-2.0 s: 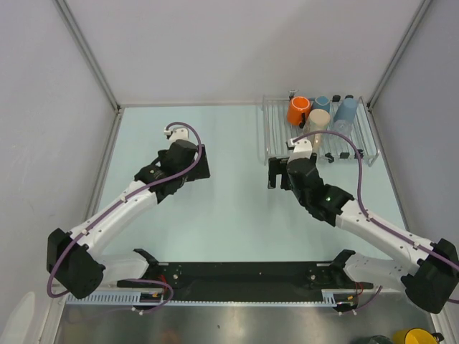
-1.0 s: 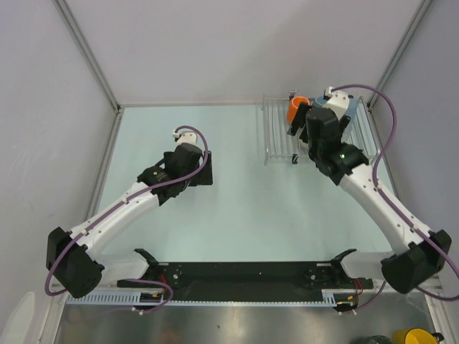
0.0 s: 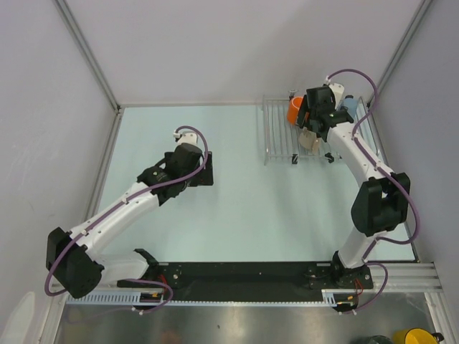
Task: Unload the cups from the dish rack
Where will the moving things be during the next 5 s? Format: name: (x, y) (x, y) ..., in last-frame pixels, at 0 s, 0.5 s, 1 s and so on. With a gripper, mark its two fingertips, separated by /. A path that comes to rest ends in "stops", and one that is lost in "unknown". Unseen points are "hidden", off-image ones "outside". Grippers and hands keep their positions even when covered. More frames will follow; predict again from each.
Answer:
beige patterned mug: (315, 130) (315, 130) (315, 130) (315, 130) (315, 131) (315, 129) (311, 121) (285, 143) (263, 157) (247, 161) (234, 161)
robot's left gripper: (184, 175)/(209, 175) (184, 176)/(210, 176) (185, 177)/(210, 178) (186, 178)/(211, 179) (186, 178)/(211, 179) (185, 178)/(210, 178) (182, 176)/(208, 175) (197, 165)/(219, 164) (218, 167)/(233, 168) (226, 165)/(235, 169) (232, 170)/(237, 173)
robot's right gripper: (304, 122)/(329, 129) (305, 120)/(329, 126) (308, 120)/(331, 127) (307, 124)/(328, 131) (309, 125)/(328, 131) (310, 122)/(330, 130) (306, 107)/(327, 117) (277, 132)/(294, 139) (263, 150)/(273, 156) (246, 155)/(255, 159) (235, 156)/(242, 160)

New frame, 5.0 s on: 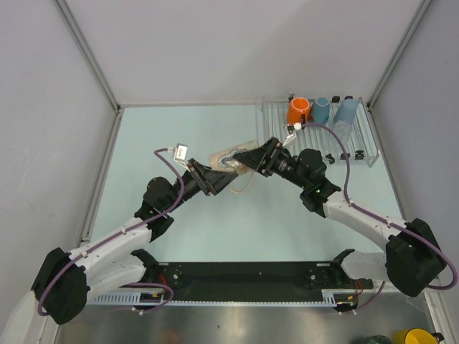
beige patterned mug: (235, 161) (228, 162) (228, 165) (215, 162) (192, 148) (170, 135) (155, 137) stops
robot's left gripper: (232, 170)/(237, 173) (234, 167)/(235, 169) (237, 170)/(239, 171) (219, 174)/(222, 174) (196, 139)/(200, 138) (176, 127)/(180, 126) (156, 134)/(159, 133) (160, 137)/(163, 136) (159, 138)/(163, 137) (146, 123)/(161, 118) (181, 116)/(207, 111)
robot's right gripper: (235, 156)/(242, 160) (229, 157)/(233, 162) (237, 158)/(243, 165) (275, 130)/(286, 137) (271, 142)/(289, 147) (270, 145)/(289, 150) (270, 154)/(291, 159) (269, 157)/(290, 162) (267, 159)/(289, 164) (266, 159)/(288, 164) (289, 145)/(314, 152)

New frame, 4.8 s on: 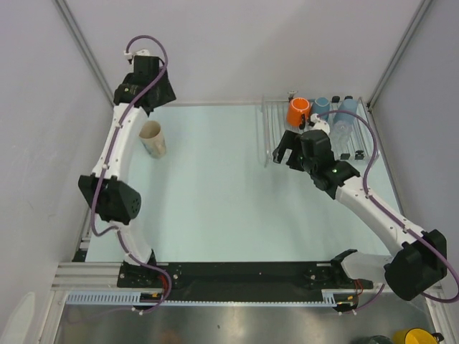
clear tumbler: (341, 133) hidden hidden hidden (341, 133) (341, 133) (340, 133) (337, 135) (318, 130) (286, 145) (261, 167)
robot's left gripper: (151, 103)/(169, 97) (202, 150)/(227, 150) (202, 159)/(227, 159) (204, 165)/(229, 165) (206, 167)/(230, 167) (206, 168)/(230, 168) (206, 168)/(230, 168) (206, 168)/(229, 168) (204, 163)/(228, 163) (219, 169)/(237, 170) (231, 170)/(240, 174)
robot's right gripper: (275, 152)/(299, 159) (303, 135)/(327, 144) (321, 121)/(344, 131) (335, 124)/(357, 134) (329, 122)/(350, 132) (328, 124)/(349, 134) (336, 128)/(353, 136) (335, 132)/(352, 141) (311, 108)/(330, 118) (277, 143)/(292, 149) (259, 163)/(267, 167)

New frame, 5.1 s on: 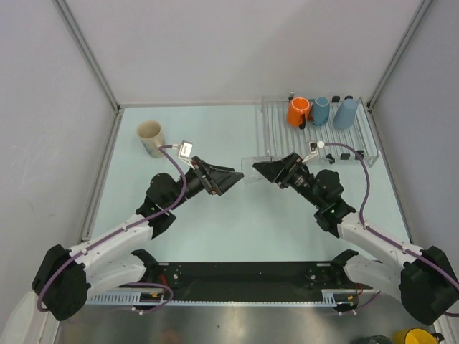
clear tumbler: (257, 169) (245, 168) (243, 168) (239, 170) (210, 156) hidden (158, 172) (153, 155) (152, 129) stops
robot's left gripper: (234, 169)/(242, 173) (243, 172)/(248, 176) (248, 175)/(248, 176) (247, 176)/(248, 176) (221, 156)/(222, 156) (175, 164)/(176, 164) (166, 178)/(167, 178) (160, 154)/(161, 154) (156, 120)/(157, 120) (155, 123)/(156, 122) (158, 127)/(159, 127)
robot's right gripper: (255, 163)/(262, 166) (244, 164)/(247, 167) (240, 166)/(242, 168) (246, 162)/(252, 166) (283, 130)/(297, 139) (283, 154)/(306, 162) (278, 162)/(301, 169) (274, 166)/(298, 172) (271, 172)/(295, 176) stops

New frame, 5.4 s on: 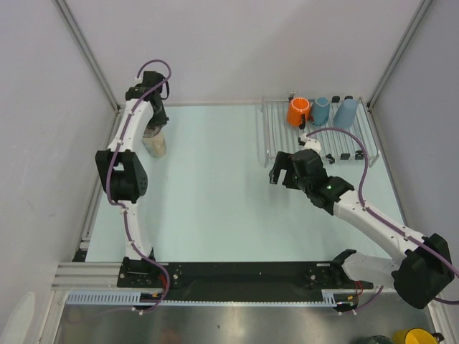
robot's left gripper: (155, 129)/(159, 127) (151, 127)/(163, 124) (178, 115)/(193, 111) (200, 176)/(216, 176) (195, 182)/(212, 181) (198, 185)/(215, 185) (200, 187)/(217, 187) (203, 187)/(220, 187) stops
robot's right gripper: (271, 173)/(295, 177) (270, 173)/(294, 177) (282, 157)/(306, 165) (299, 103)/(324, 114) (292, 103)/(315, 110) (286, 110)/(308, 114) (288, 109)/(309, 113) (291, 113)/(309, 117) (293, 113)/(311, 117) (288, 117)/(306, 121) (282, 121)/(301, 125)

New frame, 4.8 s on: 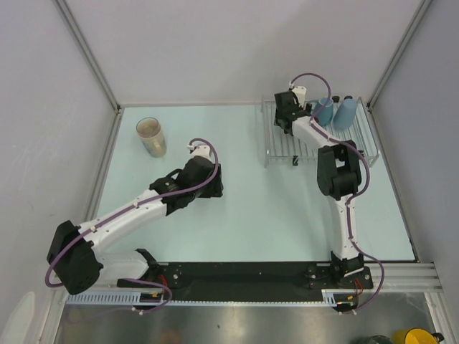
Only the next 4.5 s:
orange mug: hidden (293, 117) (290, 129) (281, 145) (266, 159) (251, 174) (250, 175) (250, 174) (248, 170) (242, 170)
robot's left gripper: (206, 186)/(222, 187) (206, 185)/(223, 185) (217, 175)/(232, 174) (231, 174)/(240, 174) (231, 166)/(239, 167) (231, 163)/(239, 165) (225, 161)/(235, 162) (221, 159)/(232, 160) (228, 165)/(238, 166) (232, 168)/(242, 169)
robot's right gripper: (285, 121)/(303, 124) (284, 115)/(304, 121) (285, 121)/(301, 130) (274, 146)/(279, 153) (252, 169)/(256, 171) (244, 180)/(249, 182) (244, 182)/(250, 182) (246, 179)/(253, 179) (244, 177)/(251, 177) (237, 174)/(244, 175)

